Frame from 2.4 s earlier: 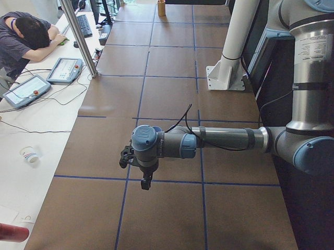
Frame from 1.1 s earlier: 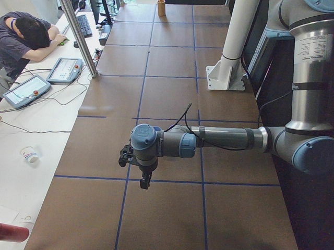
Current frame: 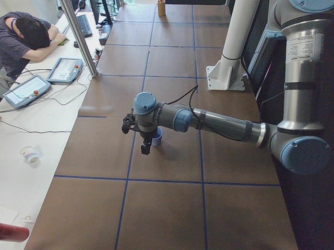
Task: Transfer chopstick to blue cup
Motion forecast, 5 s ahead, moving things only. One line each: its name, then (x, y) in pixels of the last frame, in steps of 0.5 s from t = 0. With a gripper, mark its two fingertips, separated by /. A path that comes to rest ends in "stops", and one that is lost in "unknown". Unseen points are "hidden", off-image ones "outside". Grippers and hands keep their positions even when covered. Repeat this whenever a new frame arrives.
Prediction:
blue cup: (157, 136) (157, 136) (157, 136) (157, 136) (157, 136) (157, 136) (160, 106) (164, 77) (168, 69) stops
robot's left gripper: (148, 153)/(153, 137) (150, 146)/(153, 131) (152, 146)/(154, 132) (151, 147)/(154, 133) (154, 147)/(156, 135) (156, 141)/(156, 140) (159, 116)/(159, 116) (166, 80)/(166, 80) (170, 69)/(170, 69) (168, 72)/(168, 71) (168, 71)/(168, 71)

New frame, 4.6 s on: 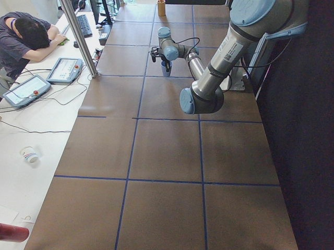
robot's left gripper: (168, 72)/(168, 71) (168, 72)/(168, 71) (167, 73)/(166, 67) (164, 72)/(162, 62) (158, 71)/(156, 61) (154, 76)/(154, 65) (151, 79)/(151, 68) (150, 80)/(150, 68) (150, 81)/(150, 69) stops

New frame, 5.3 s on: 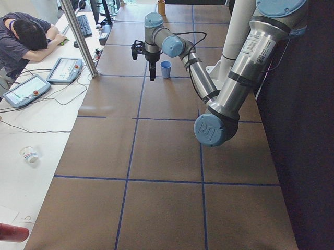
pink chopstick: hidden hidden hidden hidden hidden hidden hidden (160, 40) (162, 49) (162, 56) (161, 60)
robot's left gripper: (152, 81)/(152, 69) (153, 81)/(153, 70) (153, 81)/(153, 69) (154, 80)/(154, 68) (153, 85)/(154, 73) (145, 98)/(150, 87) (140, 113)/(146, 101) (140, 120)/(147, 108) (142, 122)/(148, 110) stops
robot's right gripper: outside outside outside outside outside outside (148, 6)/(148, 6) (154, 29)/(154, 28) (154, 41)/(155, 40) (157, 46)/(157, 45) (158, 47)/(159, 41)

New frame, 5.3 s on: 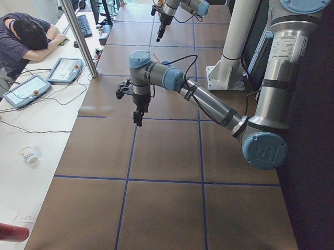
robot's left gripper: (140, 126)/(146, 113) (135, 139)/(141, 124) (137, 167)/(143, 149) (146, 180)/(152, 162) (149, 185)/(153, 166) (147, 191)/(151, 172) stops
robot's right gripper: (158, 42)/(159, 36) (156, 25)/(155, 19) (157, 9)/(155, 3) (161, 4)/(159, 0) (164, 6)/(163, 1) (166, 3)/outside (168, 3)/outside (171, 3)/outside (170, 2)/outside (168, 0)/outside (167, 0)/outside

